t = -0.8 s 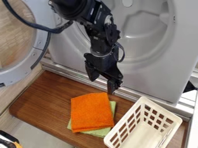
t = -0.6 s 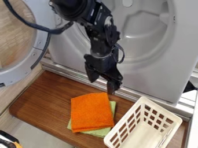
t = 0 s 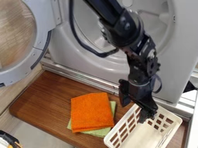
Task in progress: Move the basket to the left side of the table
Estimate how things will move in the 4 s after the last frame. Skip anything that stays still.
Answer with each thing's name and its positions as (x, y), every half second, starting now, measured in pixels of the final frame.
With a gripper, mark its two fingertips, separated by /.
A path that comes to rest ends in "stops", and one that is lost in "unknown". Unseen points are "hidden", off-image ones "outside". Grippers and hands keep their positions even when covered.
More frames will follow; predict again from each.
white plastic basket: (144, 129) (140, 128) (121, 118) (101, 108) (84, 100) (70, 95) (61, 92) (57, 91) (53, 91)
black robot gripper: (123, 106)/(141, 122) (120, 113)/(134, 126) (103, 102)/(114, 111) (87, 91)/(93, 97) (72, 83)/(75, 86) (60, 79)/(63, 82) (52, 75)/(57, 80) (52, 73)/(61, 81) (51, 71)/(65, 83)

